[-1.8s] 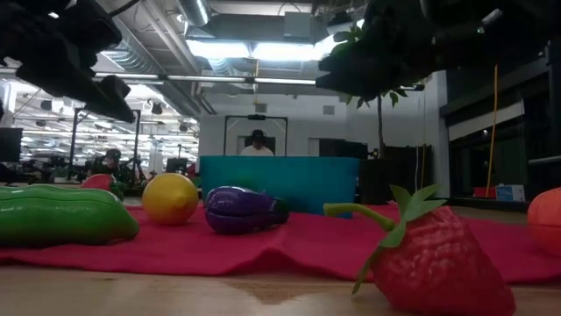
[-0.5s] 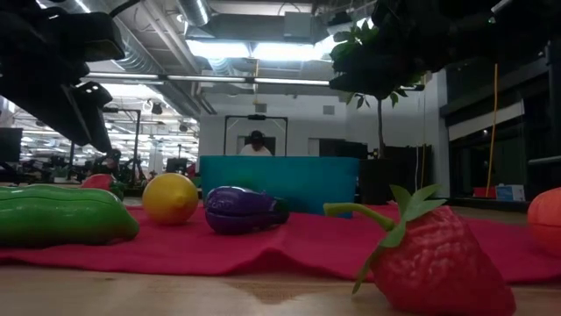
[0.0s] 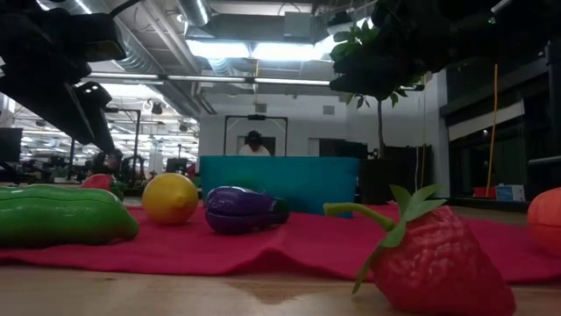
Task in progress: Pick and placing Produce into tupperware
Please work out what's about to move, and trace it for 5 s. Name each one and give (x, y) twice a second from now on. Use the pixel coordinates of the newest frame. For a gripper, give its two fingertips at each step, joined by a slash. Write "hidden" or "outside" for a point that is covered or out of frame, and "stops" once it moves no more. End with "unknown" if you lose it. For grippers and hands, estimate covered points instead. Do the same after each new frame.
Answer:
red toy strawberry: (102, 190) (102, 190) (102, 190) (102, 190) (102, 190) (104, 190) (106, 191) (105, 183) (119, 141) (125, 82) (115, 74)
robot's left gripper: (111, 150)/(91, 143) (108, 156)/(92, 148) (106, 189)/(92, 191) (112, 198)/(102, 202) (112, 199)/(104, 203) (106, 207)/(99, 211) (110, 211)/(102, 215) (106, 207)/(98, 211) (132, 154)/(122, 153) (135, 96)/(126, 90) (133, 87)/(116, 78)
robot's right gripper: (336, 72)/(331, 88) (336, 75)/(332, 91) (337, 75)/(332, 91) (337, 77)/(332, 93) (338, 78)/(333, 94) (338, 78)/(333, 94) (338, 79)/(333, 94) stops

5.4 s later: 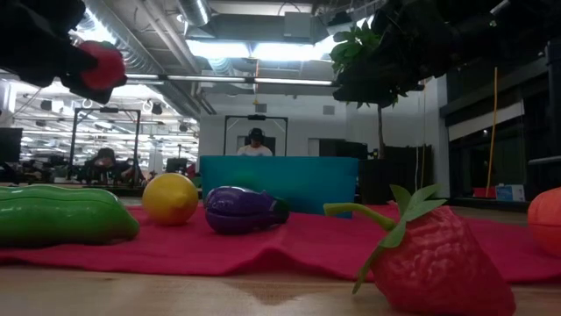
red toy strawberry: (100, 65) (128, 78) (146, 88) (182, 98) (240, 103) (283, 116) (301, 118) (307, 127) (316, 146) (314, 151) (314, 158)
robot's left gripper: (122, 79)/(98, 66) (146, 88)/(135, 80) (162, 96)/(155, 89) (197, 102)/(192, 94) (259, 116)/(254, 108) (305, 140)/(301, 133) (308, 129)/(304, 124) (309, 143)/(307, 139) (318, 161)/(314, 156) (322, 158)/(316, 153) (315, 186)/(311, 185)
robot's right gripper: (339, 83)/(334, 99) (335, 75)/(331, 90) (333, 75)/(329, 90) (349, 73)/(347, 86) (377, 61)/(368, 76) (388, 60)/(375, 77) (389, 65)/(376, 82) (389, 65)/(376, 82) (392, 67)/(378, 85) (393, 72)/(379, 89) (393, 73)/(379, 90)

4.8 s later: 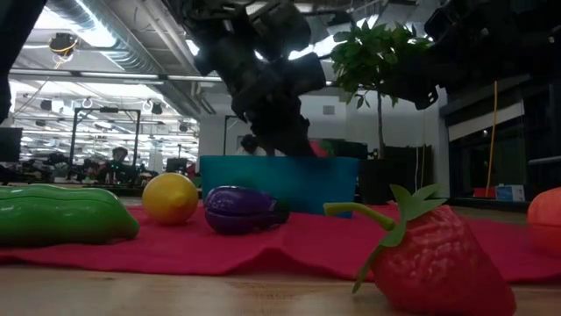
robot's left gripper: (319, 170)/(315, 168) (316, 182)/(313, 180) (323, 128)/(316, 121) (257, 88)/(238, 74) (176, 57)/(137, 35) (132, 70)/(81, 49) (119, 83)/(66, 64) (128, 83)/(83, 60) (118, 128)/(97, 114) (75, 135)/(62, 124) outside
robot's right gripper: (393, 73)/(379, 90) (393, 73)/(379, 90) (394, 74)/(380, 92) (398, 63)/(381, 84) (396, 53)/(380, 79) (396, 55)/(381, 82) (396, 55)/(381, 81) (397, 58)/(381, 83) (400, 78)/(385, 102) (396, 114)/(384, 132) (391, 122)/(382, 139)

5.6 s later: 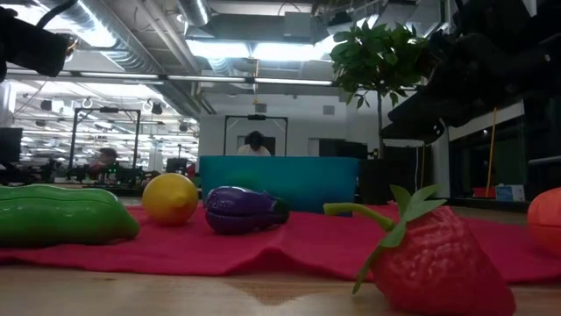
yellow toy baby corn: hidden hidden hidden hidden hidden hidden hidden hidden hidden (97, 138) (157, 84)
robot's left gripper: outside outside outside outside/(3, 197) outside/(2, 199) outside outside outside outside (112, 141)/(112, 141) (162, 86)/(162, 86)

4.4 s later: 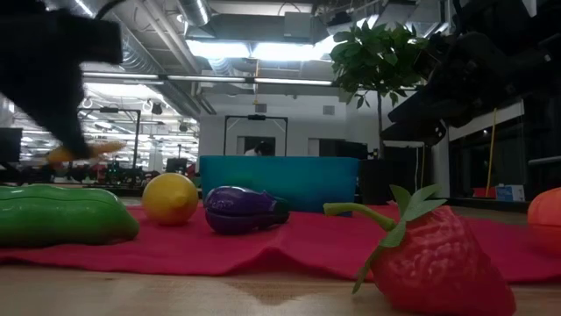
yellow toy baby corn: (82, 152) (153, 83) (172, 85) (190, 87) (219, 101) (262, 132) hidden hidden hidden hidden hidden
robot's left gripper: (90, 158)/(90, 158) (157, 89)/(157, 89) (178, 70)/(177, 69) (191, 70)/(191, 70) (230, 110)/(230, 110) (268, 135)/(268, 135) (274, 162)/(273, 162) (275, 162)/(273, 161) (277, 125)/(272, 121) (219, 87)/(206, 76) (142, 61)/(118, 47)
robot's right gripper: (390, 122)/(382, 139) (389, 120)/(381, 138) (389, 118)/(380, 136) (388, 115)/(379, 134) (388, 116)/(379, 134) (390, 121)/(381, 137) (393, 128)/(384, 144) (393, 129)/(384, 145) (389, 120)/(381, 137) (382, 101)/(374, 121) (387, 56)/(371, 84)

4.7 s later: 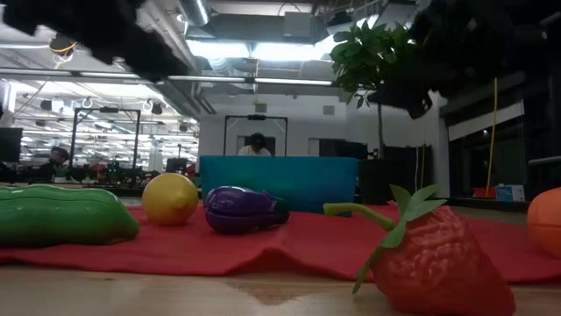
robot's left gripper: (188, 71)/(173, 59) (126, 61)/(98, 47) (106, 59)/(73, 44) (103, 69)/(69, 55) (101, 78)/(67, 67) (101, 79)/(67, 66) (101, 79)/(67, 66) (101, 79)/(67, 66) (101, 79)/(67, 67) (99, 87)/(65, 75) (99, 87)/(65, 75)
robot's right gripper: (380, 79)/(368, 101) (404, 35)/(382, 74) (432, 15)/(419, 67) (506, 75)/(512, 113) (521, 103)/(524, 138) (505, 94)/(511, 135) (508, 100)/(516, 137) (530, 112)/(544, 140) (509, 94)/(527, 133) outside outside

